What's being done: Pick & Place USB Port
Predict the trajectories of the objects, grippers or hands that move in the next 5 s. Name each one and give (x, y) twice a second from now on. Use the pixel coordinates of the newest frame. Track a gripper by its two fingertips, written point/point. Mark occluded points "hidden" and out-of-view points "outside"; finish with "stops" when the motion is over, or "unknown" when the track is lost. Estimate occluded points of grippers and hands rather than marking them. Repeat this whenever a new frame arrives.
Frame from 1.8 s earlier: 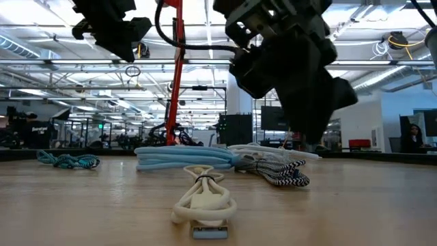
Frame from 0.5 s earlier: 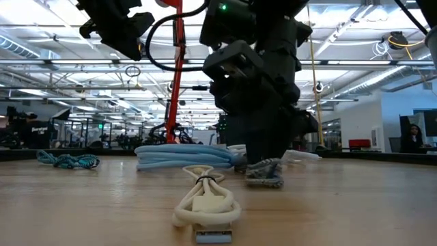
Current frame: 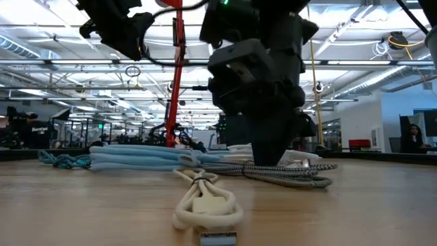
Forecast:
black-and-white braided cable: (265, 173) (258, 53) (239, 37) (242, 23) (260, 10) (265, 4) (250, 6) (245, 7) (242, 8) (239, 8) (203, 11)
light blue coiled cable: (147, 158) (142, 128) (144, 149) (145, 158) stops
teal braided cable: (68, 161) (68, 161) (62, 161) stops
robot's left gripper: (139, 61)/(141, 61) (130, 54)/(133, 54) (129, 61)/(129, 61) (201, 13)/(201, 13) (202, 10)/(202, 8) (211, 5)/outside (239, 6)/outside (240, 3)/outside outside outside (211, 4)/(211, 3)
robot's right gripper: (271, 188)/(272, 189) (260, 65)/(260, 65) (245, 23)/(245, 23) (251, 35)/(251, 35) outside (256, 3)/(256, 3) (244, 10)/(244, 10) (243, 10)/(243, 10) (239, 12)/(239, 12) (239, 8)/(239, 12) outside

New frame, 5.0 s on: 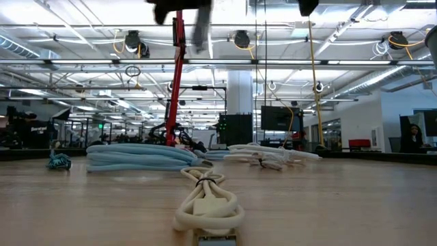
black-and-white braided cable: (203, 11) (14, 19) hidden hidden hidden hidden hidden hidden hidden hidden hidden
robot's left gripper: (211, 4)/(211, 3) (98, 3)/(98, 1) outside outside outside outside outside outside outside outside (102, 35)/(106, 34)
robot's right gripper: outside outside outside/(272, 9) (268, 9)/(268, 20) (268, 11)/(268, 21) (268, 11)/(268, 21) (268, 11)/(268, 21) (268, 11)/(268, 21) (268, 12)/(268, 22) stops

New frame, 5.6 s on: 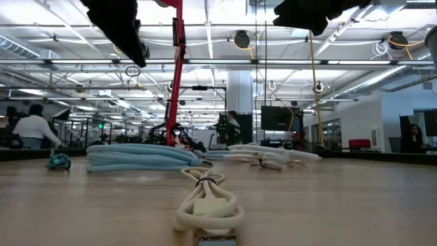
large white coiled cable: (273, 153) (273, 153) (273, 153) (278, 153) (275, 155) (275, 155) (279, 155) (287, 140) (325, 112) (392, 82) (412, 60)
small white bundled cable: (263, 161) (263, 161) (263, 161) (259, 163) (251, 161) (251, 161) (253, 162) (254, 159) stops
robot's left gripper: (147, 67)/(146, 65) (194, 49)/(197, 47) (201, 38)/(204, 36) (200, 38)/(203, 35) (200, 38)/(202, 35) (200, 37)/(202, 33) (200, 36)/(202, 33) (199, 37)/(201, 34) stops
robot's right gripper: (272, 20)/(272, 30) (280, 81)/(279, 86) (290, 155)/(284, 154) (291, 166)/(282, 163) (283, 138)/(276, 137) (282, 157)/(275, 155) (283, 178)/(276, 175) (280, 155)/(278, 154) (322, 100)/(320, 100) (423, 65)/(417, 68) outside

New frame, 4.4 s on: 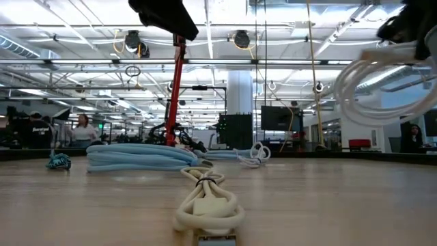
large white coiled cable: (389, 85) (410, 62) hidden hidden hidden hidden hidden hidden hidden hidden hidden
robot's left gripper: (196, 38)/(199, 35) (196, 38)/(199, 34) (195, 38)/(197, 34) (195, 38)/(197, 35) (194, 40)/(195, 37) (194, 40)/(195, 37) (195, 38)/(196, 36) (197, 36)/(199, 33) (191, 27)/(191, 22) (180, 14)/(180, 6) (170, 8)/outside
robot's right gripper: (412, 68)/(406, 71) outside outside outside outside outside outside outside (288, 12)/(282, 20) (248, 30)/(247, 35) (260, 93)/(257, 99)

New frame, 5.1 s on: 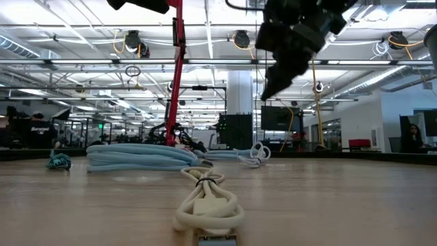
teal braided cable: (59, 161) (59, 161) (59, 161) (59, 161) (59, 161) (59, 161) (59, 161) (59, 161) (59, 161) (65, 160) (74, 160)
robot's left gripper: (171, 9)/outside (167, 11)/(166, 2) (165, 13)/(164, 4) (157, 14)/(156, 5) (116, 65)/(124, 62) (58, 126)/(71, 127) (57, 130)/(71, 130) (56, 140)/(53, 142) (59, 140)/(44, 143) (63, 146)/(47, 148) (66, 152)/(52, 154)
robot's right gripper: (263, 99)/(260, 105) (269, 127)/(262, 131) (281, 156)/(269, 153) (267, 150)/(257, 146) (265, 144)/(255, 141) (264, 142)/(255, 140) (278, 143)/(265, 141) (275, 140)/(262, 139) (266, 135)/(254, 134) (265, 143)/(254, 141) (265, 143)/(255, 141)

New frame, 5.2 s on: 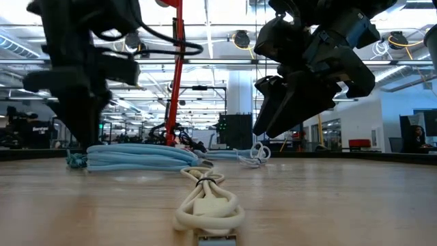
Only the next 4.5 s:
light blue coiled cable: (145, 158) (145, 158) (145, 158) (145, 158) (146, 158) (159, 157) (167, 157) stops
teal braided cable: (78, 160) (78, 160) (78, 160) (78, 160) (79, 160) (78, 157) (59, 144) (31, 70) hidden hidden
robot's left gripper: (90, 147)/(85, 149) (117, 118)/(114, 121) (78, 138)/(66, 140) (81, 151)/(45, 158) (78, 156)/(56, 160) (73, 159)/(67, 160) (54, 144)/(53, 144) (23, 73)/(23, 73) outside outside
robot's right gripper: (264, 142)/(254, 141) (250, 136)/(242, 134) (255, 146)/(247, 144) (254, 146)/(249, 144) (253, 146)/(249, 144) (253, 146)/(249, 144) (253, 145)/(249, 144) (251, 143)/(248, 143) (247, 137)/(244, 137) (247, 136)/(244, 137)

